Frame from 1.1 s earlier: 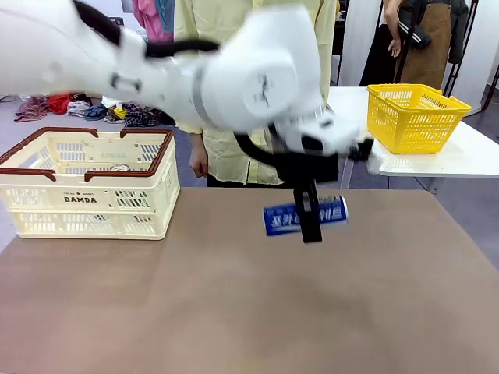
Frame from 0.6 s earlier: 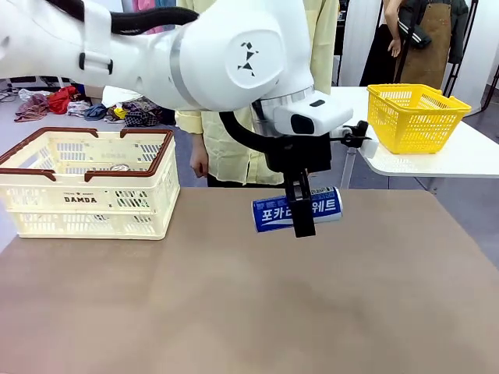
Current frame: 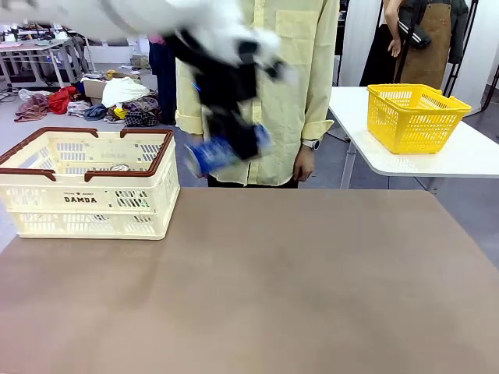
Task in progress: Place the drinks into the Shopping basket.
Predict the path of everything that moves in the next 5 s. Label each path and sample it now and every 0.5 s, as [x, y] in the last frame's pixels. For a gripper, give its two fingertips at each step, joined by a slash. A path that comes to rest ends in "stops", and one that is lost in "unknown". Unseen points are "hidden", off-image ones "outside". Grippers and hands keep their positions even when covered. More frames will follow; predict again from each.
blue Pocari Sweat can: [228, 150] [58, 87] [25, 123] [32, 119] [49, 129] [51, 149] [53, 154] [69, 163] [88, 174] hidden hidden
robot's left gripper: [238, 174]/[231, 168] [90, 98]/[78, 99] [58, 128]/[46, 132] [61, 122]/[49, 124] [79, 136]/[69, 138] [77, 158]/[67, 160] [77, 162]/[68, 163] [82, 163]/[68, 166] [87, 160]/[61, 165] [86, 156]/[60, 161] [65, 108]/[52, 124]

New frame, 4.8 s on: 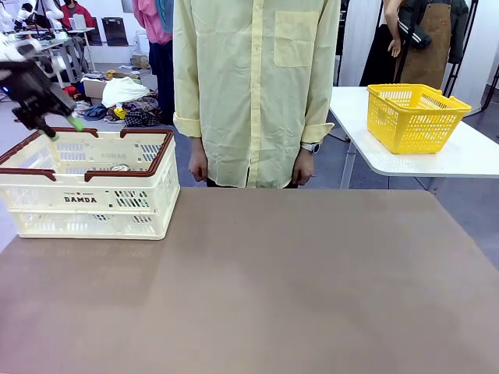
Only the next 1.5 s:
robot's left gripper: [80, 131]/[58, 140] [16, 84]/[29, 119] outside/[3, 151] outside/[4, 153]

